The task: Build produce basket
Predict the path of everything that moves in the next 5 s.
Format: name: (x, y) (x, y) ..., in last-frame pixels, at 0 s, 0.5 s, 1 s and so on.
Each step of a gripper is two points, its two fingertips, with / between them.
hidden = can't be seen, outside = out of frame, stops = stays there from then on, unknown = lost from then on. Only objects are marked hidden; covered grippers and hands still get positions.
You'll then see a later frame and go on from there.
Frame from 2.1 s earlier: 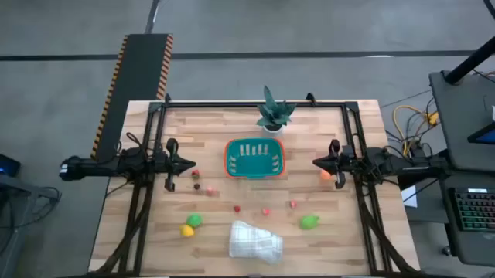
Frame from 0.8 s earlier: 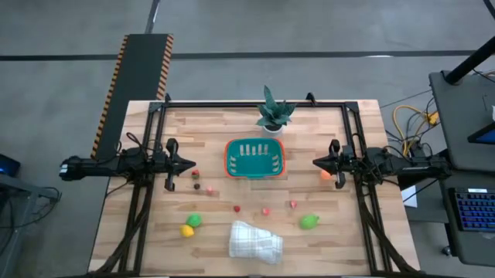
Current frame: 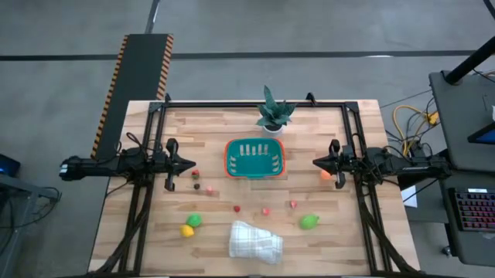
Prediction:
robot's left gripper: (195, 164)/(195, 164) (195, 164)/(195, 164) (195, 164)/(195, 164) (195, 164)/(195, 164) (195, 164)/(195, 164) (195, 164)/(195, 164) (195, 164)/(195, 164) (194, 162)/(194, 162) (193, 153)/(193, 153) (190, 150)/(190, 150) (189, 146)/(189, 146)
robot's right gripper: (313, 162)/(313, 162) (313, 162)/(313, 162) (313, 162)/(313, 162) (313, 162)/(313, 162) (313, 162)/(313, 162) (313, 162)/(313, 162) (313, 161)/(313, 161) (314, 164)/(314, 163) (324, 159)/(322, 145) (331, 154)/(330, 140) (331, 154)/(335, 138)

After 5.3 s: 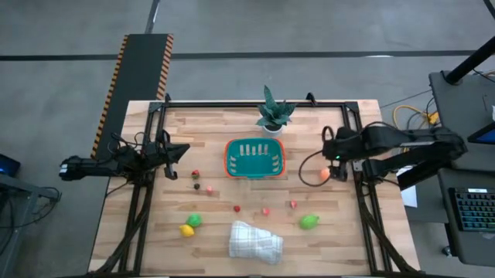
robot's right gripper: (329, 167)/(332, 149) (328, 176)/(332, 161) (326, 177)/(332, 163) (324, 178)/(335, 165) (320, 180)/(330, 168) stops

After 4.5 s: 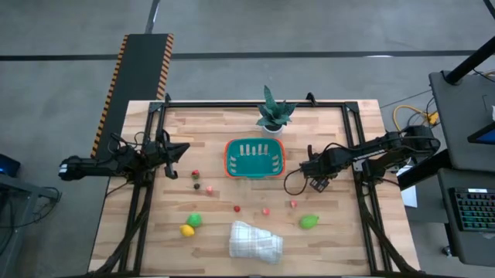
robot's right gripper: (323, 179)/(330, 171) (323, 179)/(330, 171) (322, 179)/(328, 171) (318, 178)/(325, 170) (317, 178)/(323, 170) (301, 171)/(306, 162) (276, 164)/(279, 153) (264, 162)/(267, 152) (267, 164)/(271, 154) (271, 166)/(275, 156) (271, 168)/(275, 158)

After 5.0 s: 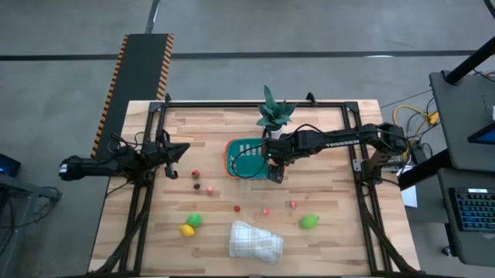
peach: (272, 161) (258, 164) (243, 166) (237, 165) (238, 161) (241, 156) (241, 160) (242, 163) stops
robot's right gripper: (271, 168)/(275, 158) (272, 169)/(276, 158) (273, 168)/(277, 156) (288, 173)/(295, 161) (293, 193)/(301, 182) (292, 205)/(300, 195) (291, 208)/(298, 198) (293, 206)/(297, 200) stops

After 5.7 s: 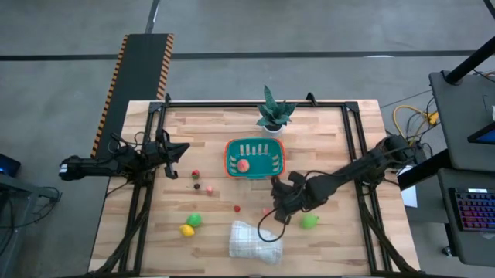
robot's right gripper: (278, 198)/(279, 196) (266, 179)/(266, 177) (266, 154)/(266, 153) (269, 147)/(270, 145) (270, 149)/(270, 147) (268, 163)/(269, 162) (277, 165)/(278, 163) (276, 166)/(278, 162) (271, 186)/(273, 177) (296, 202)/(291, 184) (315, 221)/(308, 204)

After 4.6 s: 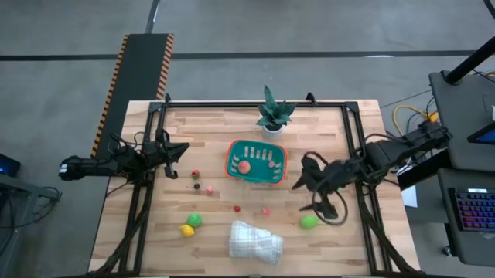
light green lime: (309, 222) (309, 222) (309, 222) (309, 222) (309, 222) (309, 222) (308, 222) (308, 222) (306, 222) (295, 211) (272, 186)
robot's right gripper: (300, 209)/(294, 190) (317, 224)/(310, 206) (316, 226)/(311, 210) (311, 229)/(306, 213) (309, 230)/(303, 212) (310, 232)/(304, 214) (309, 231)/(304, 216) (309, 229)/(305, 218) (309, 229)/(305, 218) (295, 222)/(291, 211) (269, 193)/(268, 181)

